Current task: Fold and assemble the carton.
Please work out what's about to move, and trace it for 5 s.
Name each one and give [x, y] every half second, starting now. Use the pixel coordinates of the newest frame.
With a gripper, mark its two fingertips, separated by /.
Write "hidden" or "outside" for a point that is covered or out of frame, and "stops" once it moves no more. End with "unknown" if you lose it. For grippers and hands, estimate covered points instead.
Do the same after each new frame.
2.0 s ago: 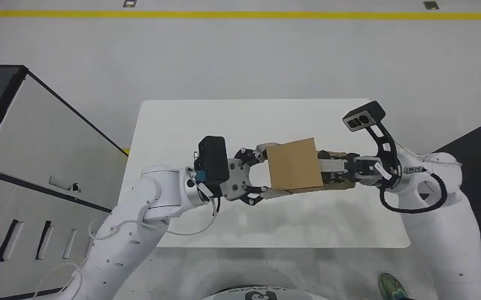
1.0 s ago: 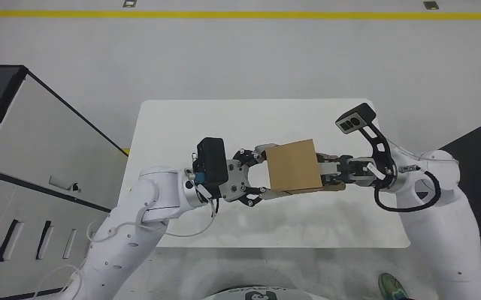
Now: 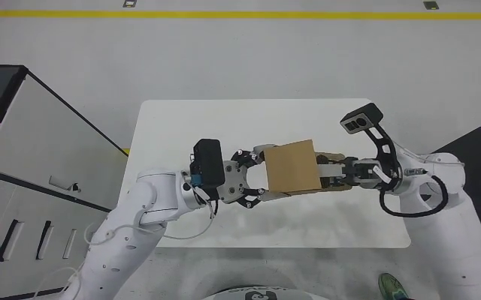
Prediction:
brown cardboard carton: [298, 169] [299, 164] [299, 160] [301, 161] [305, 162] [309, 168] [307, 167] [304, 167] [301, 167] stops
left gripper: [280, 148]/[290, 195] [277, 142]/[286, 190] [275, 139]/[286, 188] [276, 139]/[286, 188] [277, 142]/[287, 190] [283, 148]/[292, 196] stops
right gripper: [308, 169]/[308, 174] [343, 151]/[343, 156] [363, 144]/[363, 149] [348, 160]/[348, 165] [354, 159]/[354, 164] [349, 159]/[349, 164] [342, 157]/[342, 162] [336, 159]/[336, 164] [331, 161]/[331, 165] [328, 162]/[328, 167] [326, 163]/[328, 168]

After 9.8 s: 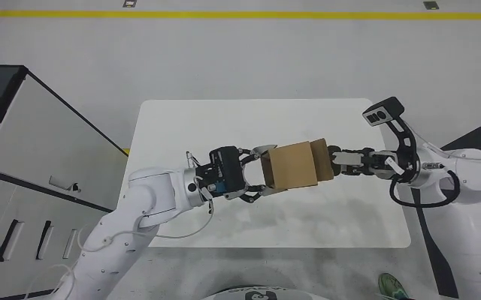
right gripper: [326, 158]/[326, 163] [322, 160]/[324, 165] [319, 162]/[322, 167] stops

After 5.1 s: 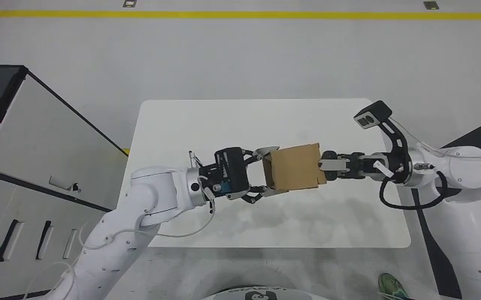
brown cardboard carton: [294, 167] [292, 166] [292, 167] [292, 169] [293, 171] [293, 171] [294, 172] [294, 169] [288, 161] [276, 155] [268, 166]
left gripper: [280, 147]/[289, 190] [279, 146]/[288, 189] [279, 146]/[288, 190] [280, 148]/[290, 192] [282, 149]/[291, 194] [282, 150]/[291, 195] [282, 150]/[292, 195] [282, 148]/[292, 193] [276, 141]/[287, 187] [261, 137]/[275, 181] [252, 149]/[262, 192]
right gripper: [318, 164]/[320, 168] [317, 162]/[319, 167] [316, 162]/[318, 166] [316, 162]/[317, 166] [315, 161]/[317, 166] [315, 163]/[316, 167] [314, 164]/[316, 169] [316, 164]/[317, 168] [327, 155]/[327, 159] [330, 148]/[330, 152] [329, 147]/[329, 151]

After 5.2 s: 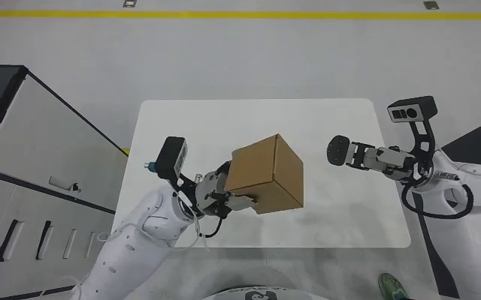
brown cardboard carton: [267, 174] [236, 157] [223, 152] [204, 139] [186, 124] [191, 124] [200, 126] [218, 139] [246, 160] [274, 181] [278, 178]
left gripper: [250, 157]/[256, 200] [231, 148]/[218, 181] [227, 148]/[199, 173] [219, 145]/[175, 155] [207, 134]/[159, 138] [214, 130]/[164, 130] [221, 130]/[172, 130] [228, 136]/[192, 148] [241, 148]/[225, 176] [255, 159]/[258, 203] [262, 152]/[264, 202]

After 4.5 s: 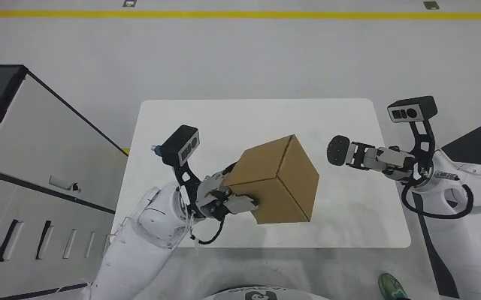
brown cardboard carton: [274, 181] [278, 178] [281, 174] [283, 172] [281, 174] [277, 173] [274, 166] [273, 163] [272, 168] [270, 172] [268, 168]
left gripper: [255, 159]/[258, 203] [262, 152]/[264, 202] [269, 146]/[270, 201] [274, 140]/[273, 200] [271, 140]/[267, 198] [265, 139]/[264, 193] [254, 129]/[259, 185] [246, 127]/[254, 180] [244, 134]/[251, 182] [235, 138]/[245, 182] [235, 135]/[247, 181]

